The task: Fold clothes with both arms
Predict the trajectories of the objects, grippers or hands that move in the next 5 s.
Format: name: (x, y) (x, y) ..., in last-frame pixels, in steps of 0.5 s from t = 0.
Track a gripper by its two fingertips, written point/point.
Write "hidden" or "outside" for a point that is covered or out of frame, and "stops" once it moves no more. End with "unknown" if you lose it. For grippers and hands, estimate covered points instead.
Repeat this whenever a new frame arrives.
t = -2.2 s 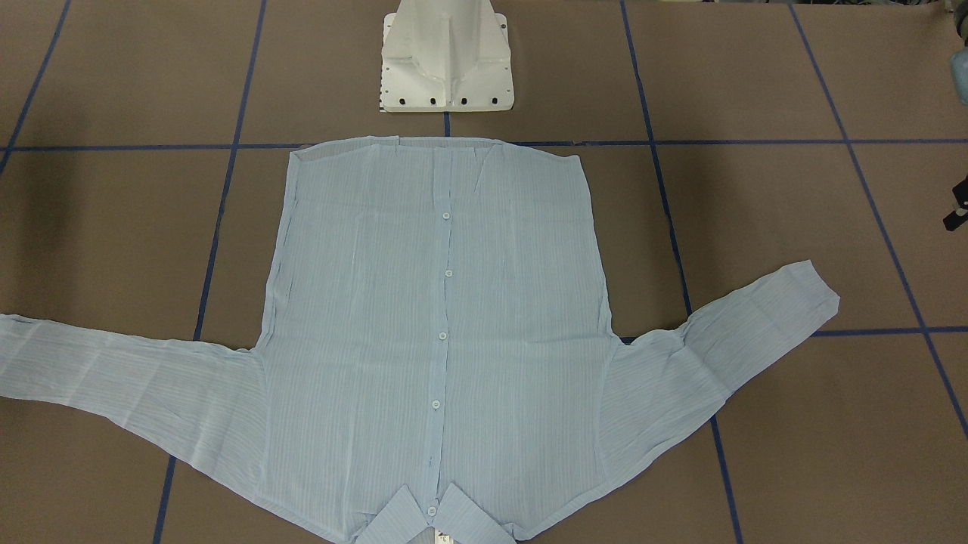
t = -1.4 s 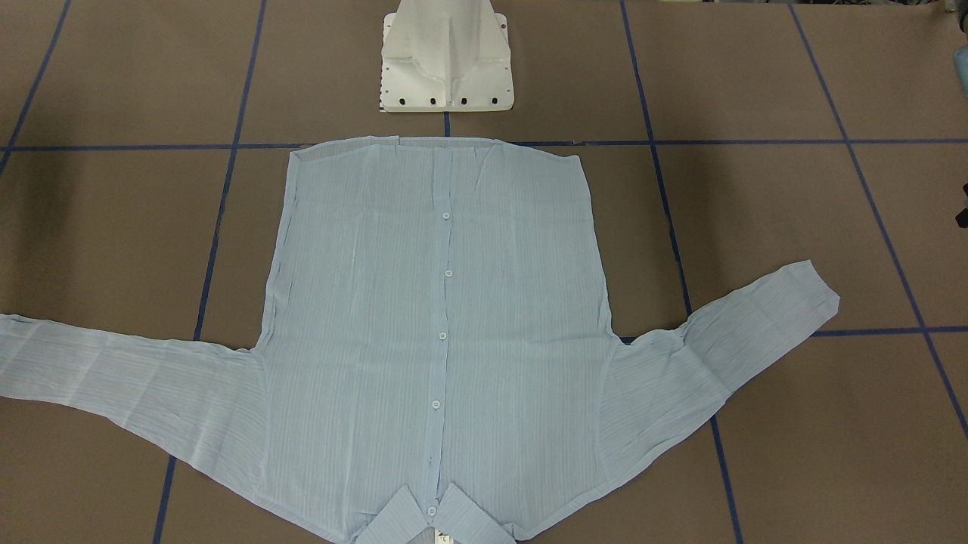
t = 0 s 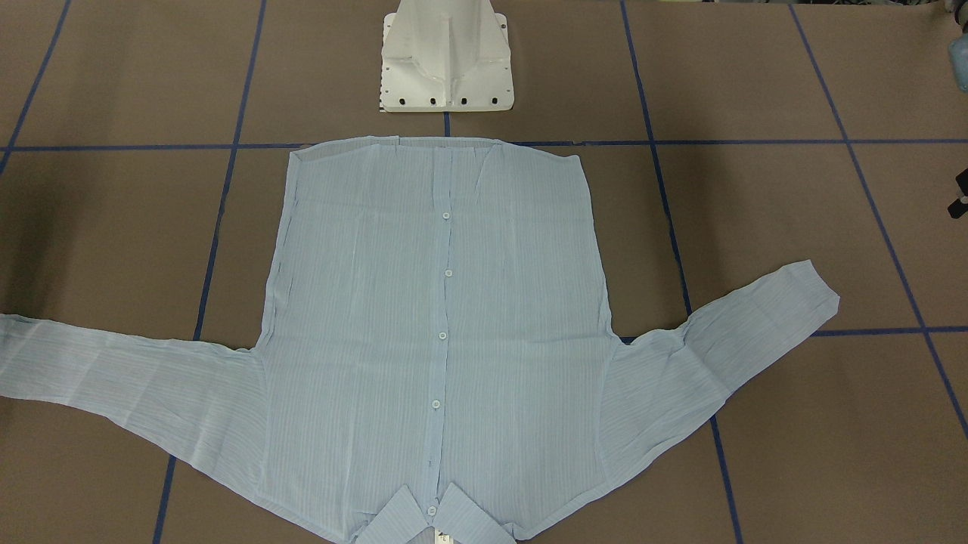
light blue button-up shirt: (430, 355) (430, 355) (430, 355) (430, 355) (436, 355) (442, 354) (448, 353) (456, 352) (462, 351) stops
robot's right gripper: outside outside outside outside outside (112, 345)/(112, 345) (281, 337)/(281, 337) (419, 361)/(419, 361) (509, 346)/(509, 346) (530, 342)/(530, 342) (543, 339)/(531, 338)

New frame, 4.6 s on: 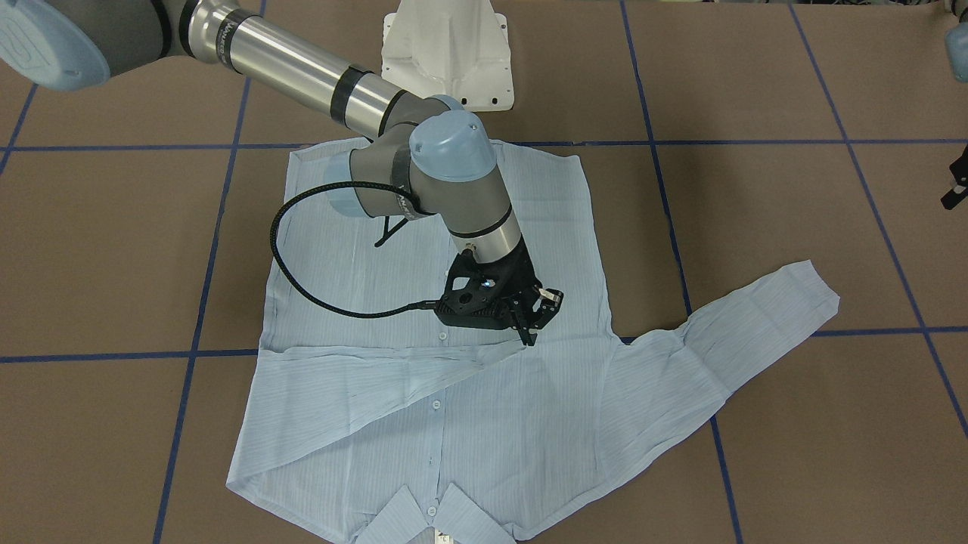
robot's left gripper: outside/(948, 206) outside/(937, 210) (940, 265)/(889, 259) (874, 292)/(831, 290) (845, 292)/(815, 291) (840, 293)/(819, 293) (843, 297)/(821, 297) (840, 299)/(819, 299) (839, 300)/(818, 300) (826, 300)/(826, 300) (779, 305)/(779, 305)
robot's right gripper: (532, 342)/(531, 342) (554, 338)/(528, 335) (560, 325)/(504, 315) (448, 276)/(397, 265) (371, 278)/(322, 265) (361, 278)/(312, 265) (360, 277)/(311, 264) (358, 277)/(309, 264) (356, 277)/(308, 264) (356, 277)/(307, 264) (327, 279)/(277, 267)

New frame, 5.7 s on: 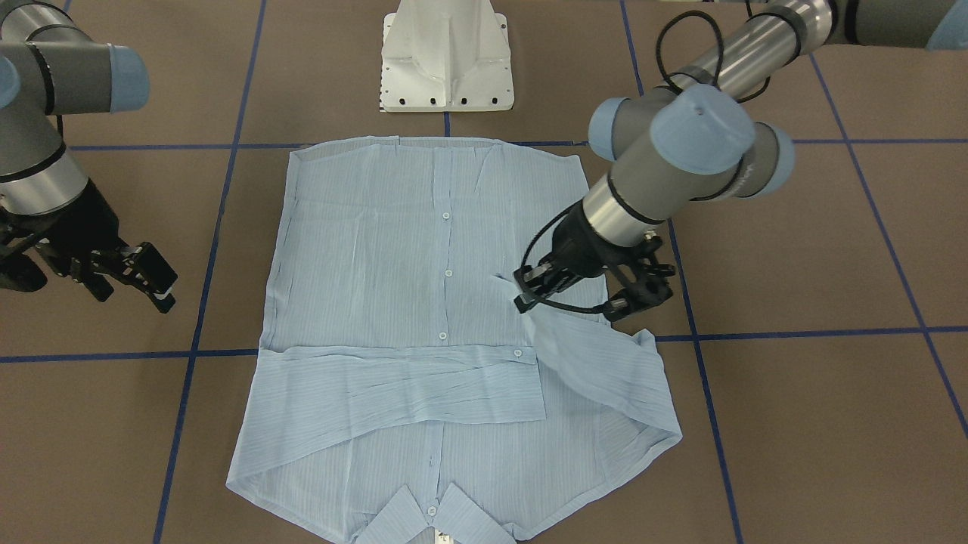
robot's left gripper: (525, 308)/(524, 308) (386, 308)/(386, 308) (367, 307)/(361, 309) (377, 272)/(328, 279) (500, 221)/(450, 215) (541, 215)/(491, 207) (553, 219)/(504, 213) (558, 221)/(510, 216) (560, 222)/(511, 217) (560, 222)/(512, 217) (590, 202)/(547, 201)
robot's right gripper: (171, 308)/(113, 298) (117, 297)/(63, 291) (113, 296)/(60, 291) (149, 282)/(98, 277) (272, 224)/(231, 214) (324, 175)/(289, 163) (312, 167)/(280, 154) (312, 164)/(284, 152) (306, 161)/(295, 156) (297, 157)/(297, 157) (291, 143)/(291, 143)

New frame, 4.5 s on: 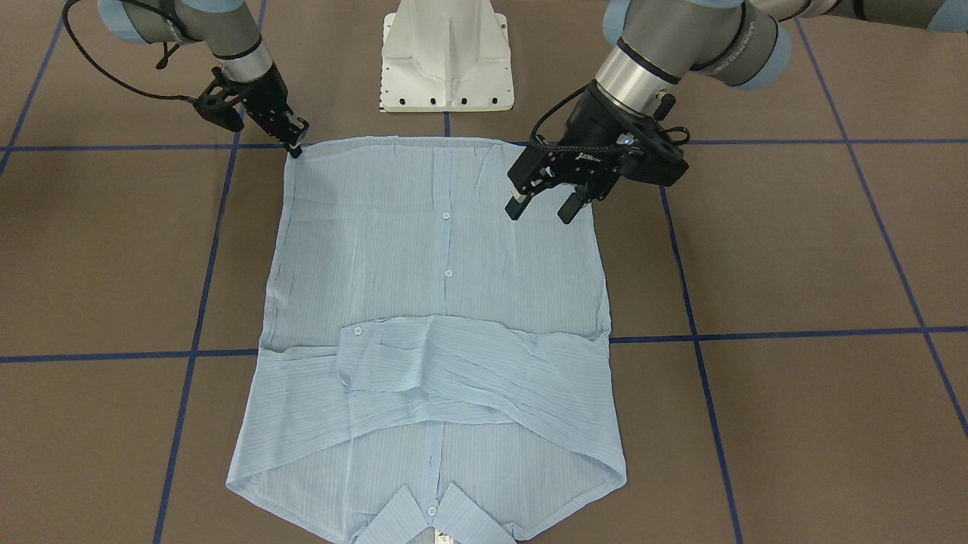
light blue button-up shirt: (433, 343) (432, 339) (431, 335) (431, 335) (431, 335) (431, 335) (431, 325) (431, 315) (431, 305) stops
robot's left gripper: (560, 222)/(512, 217) (591, 202)/(548, 201) (610, 168)/(573, 172) (594, 158)/(566, 163) (580, 160)/(559, 164) (578, 162)/(567, 165) (572, 163)/(572, 163) (573, 140)/(573, 140) (562, 92)/(562, 92) (558, 78)/(558, 78) (584, 107)/(584, 107)
robot's right gripper: (297, 157)/(297, 157) (291, 142)/(291, 142) (296, 134)/(295, 134) (297, 132)/(297, 132) (295, 133)/(295, 132) (296, 131)/(296, 130) (296, 130)/(296, 130) (297, 117)/(297, 117) (302, 99)/(302, 99) (295, 98)/(295, 98) (271, 110)/(271, 110)

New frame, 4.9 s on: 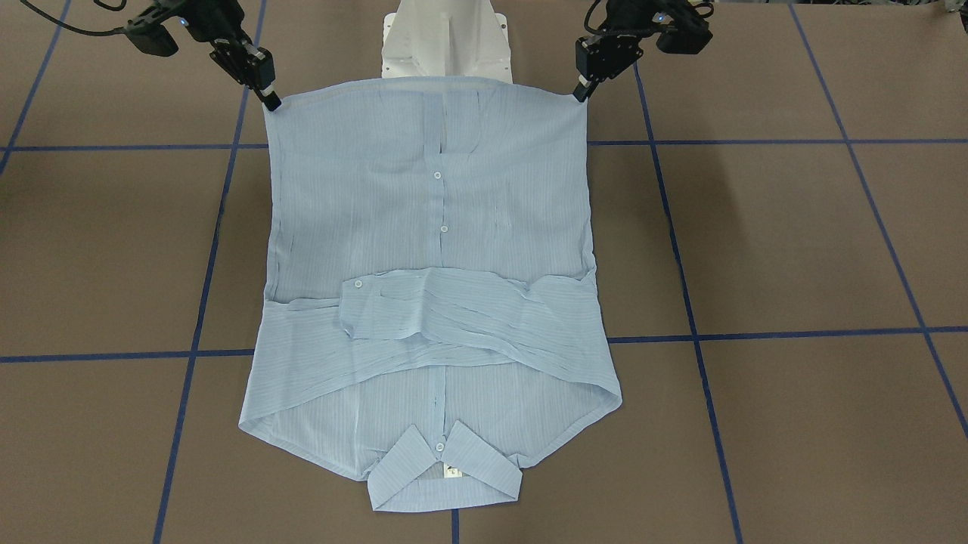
light blue button-up shirt: (433, 296) (433, 309) (433, 322) (433, 338) (434, 354) (434, 365) stops
robot's left gripper: (579, 102)/(579, 102) (606, 131)/(606, 131) (605, 206)/(605, 206) (629, 279)/(629, 279) (630, 327)/(630, 327) (628, 370)/(628, 370) (626, 391)/(626, 391) (627, 402)/(627, 402) (625, 404)/(625, 404) (626, 409)/(625, 409) (635, 406)/(622, 412)
robot's right gripper: (276, 110)/(275, 110) (250, 117)/(250, 117) (251, 150)/(250, 150) (244, 228)/(244, 228) (240, 302)/(239, 302) (234, 355)/(234, 355) (239, 381)/(239, 381) (243, 399)/(243, 399) (237, 404)/(237, 404) (237, 408)/(237, 407) (256, 418)/(237, 405)

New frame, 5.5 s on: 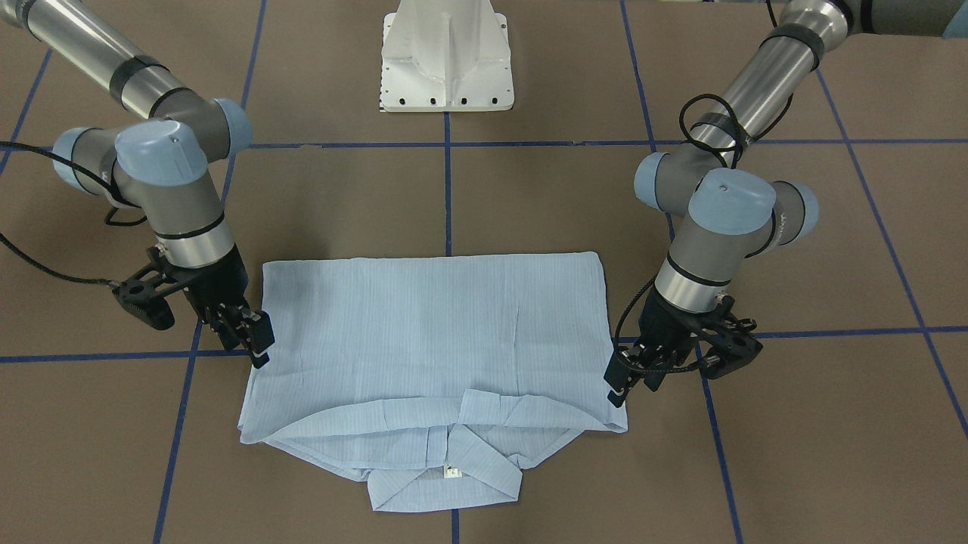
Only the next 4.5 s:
light blue button-up shirt: (434, 370) (434, 370) (434, 370) (434, 370) (434, 370) (414, 336) (381, 281) (367, 250) (360, 227) (353, 204)
robot's left gripper: (648, 389)/(614, 403) (653, 386)/(619, 399) (654, 386)/(620, 399) (654, 386)/(620, 400) (653, 386)/(620, 400) (652, 385)/(618, 399) (645, 375)/(611, 387) (617, 318)/(586, 327) (573, 244)/(545, 252) (545, 206)/(517, 216)
robot's right gripper: (262, 362)/(236, 347) (277, 298)/(252, 284) (283, 290)/(258, 277) (277, 287)/(256, 276) (270, 280)/(268, 279) (263, 237)/(262, 237) (277, 133)/(277, 133) (293, 48)/(293, 48) (307, 44)/(283, 36) (299, 116)/(264, 98)

